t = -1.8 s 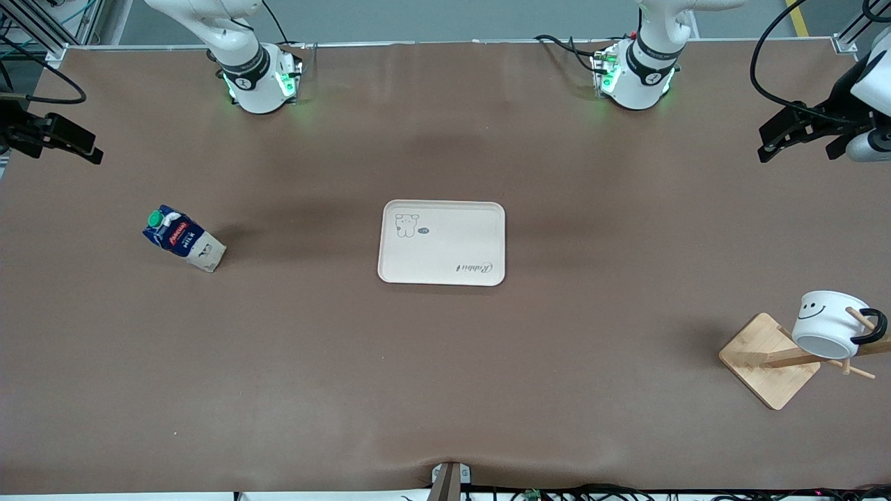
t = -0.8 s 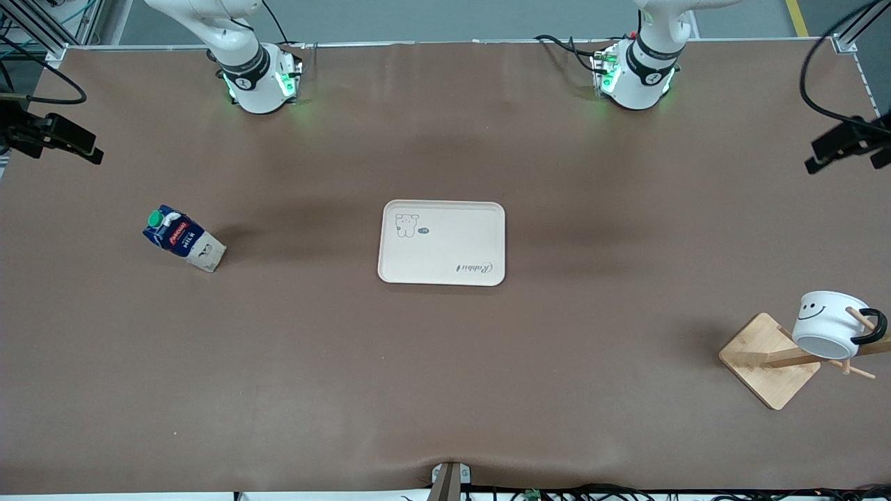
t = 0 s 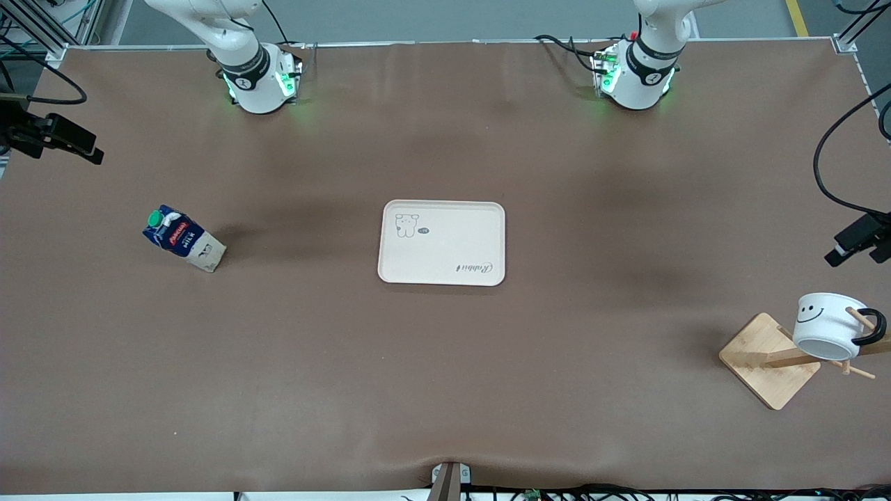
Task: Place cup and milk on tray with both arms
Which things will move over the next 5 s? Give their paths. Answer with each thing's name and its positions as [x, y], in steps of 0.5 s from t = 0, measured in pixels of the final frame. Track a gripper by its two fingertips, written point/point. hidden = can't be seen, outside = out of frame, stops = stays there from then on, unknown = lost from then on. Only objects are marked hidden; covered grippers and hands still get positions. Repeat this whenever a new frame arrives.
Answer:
white smiley mug: [833, 327] [833, 326] [832, 331] [831, 333] [831, 330] [831, 326] [829, 323] [825, 316] [817, 292] [792, 269] [722, 264]
robot's left gripper: [831, 262]/[873, 258] [822, 296]/[854, 296] [815, 311]/[842, 310] [813, 318]/[829, 318] [815, 316]/[831, 317] [818, 314]/[832, 314] [818, 313]/[823, 314] [812, 304]/[814, 304] [807, 276]/[810, 277] [785, 255]/[788, 255] [710, 254]/[713, 254]
robot's right gripper: [43, 153]/[99, 159] [42, 153]/[98, 159] [41, 153]/[97, 159] [40, 153]/[96, 159] [40, 153]/[96, 159] [40, 153]/[96, 159] [39, 153]/[95, 159] [39, 153]/[95, 159] [39, 153]/[95, 159] [46, 160]/[100, 166] [53, 182]/[107, 187]

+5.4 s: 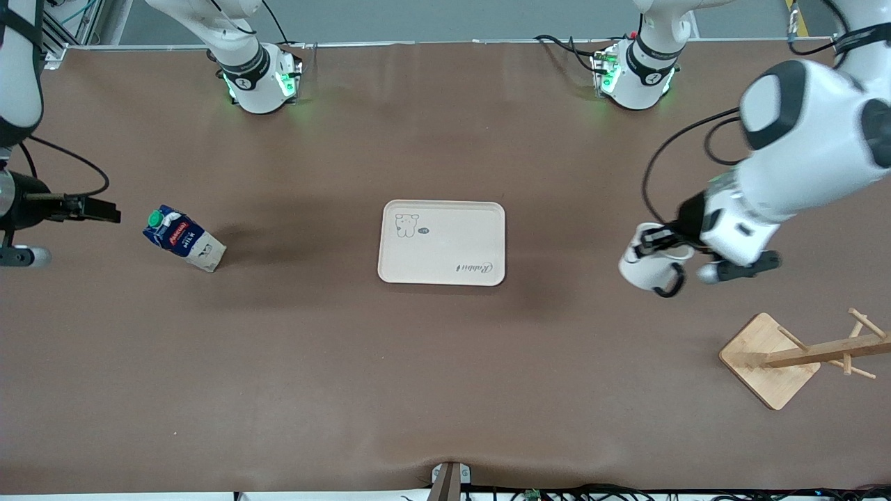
white smiley mug: [651, 260] [569, 255] hidden hidden hidden [484, 221] stops
blue and white milk carton: [185, 239] [185, 239] [185, 239] [185, 239] [186, 236] [190, 229] [253, 228] [343, 229] [400, 224] hidden hidden
robot's left gripper: [636, 252]/[639, 251] [544, 246]/[547, 245] [487, 235]/[490, 234] [470, 223]/[473, 221] [465, 220]/[469, 218] [452, 230]/[472, 219] [486, 276]/[521, 252] [608, 289]/[646, 261] [698, 254]/[745, 227] [739, 222]/[795, 200] [785, 174]/[848, 163]
robot's right gripper: [64, 216]/[116, 217] [82, 228]/[129, 233] [115, 231]/[155, 242] [144, 213]/[180, 226] [158, 213]/[182, 222] [150, 205]/[172, 211] [217, 197]/[243, 199] [325, 202]/[350, 201] [389, 205]/[411, 204] [405, 201]/[427, 200] [409, 201]/[431, 200]

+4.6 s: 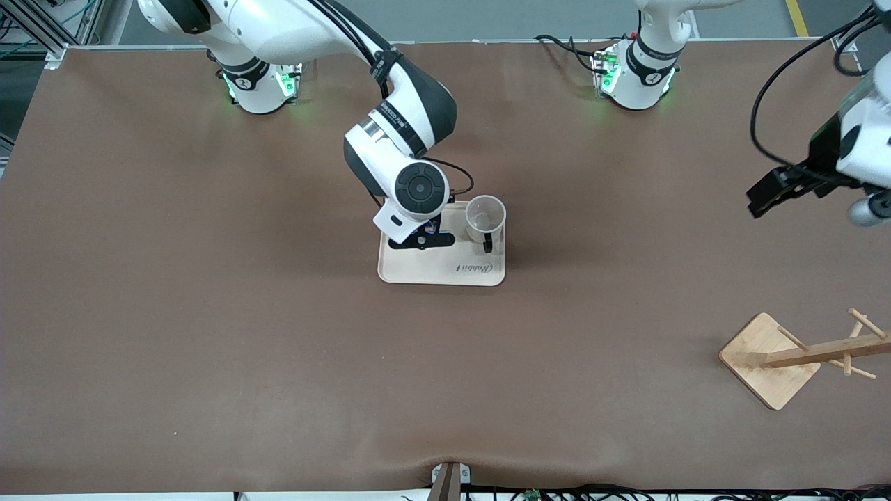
robot's left gripper: [753, 213]/[811, 194] [790, 163]/[852, 154] [789, 146]/[851, 138] [770, 150]/[831, 145] [751, 150]/[811, 147] [758, 150]/[819, 146] [758, 152]/[819, 148] [756, 157]/[817, 153] stops
robot's right gripper: [407, 200]/[428, 199] [406, 201]/[433, 201] [397, 203]/[437, 203] [396, 209]/[439, 209] [302, 215]/[351, 224] [160, 207]/[209, 221] [50, 183]/[105, 190] [51, 151]/[106, 155] [44, 156]/[106, 161] [33, 155]/[91, 161] [34, 155]/[92, 160]

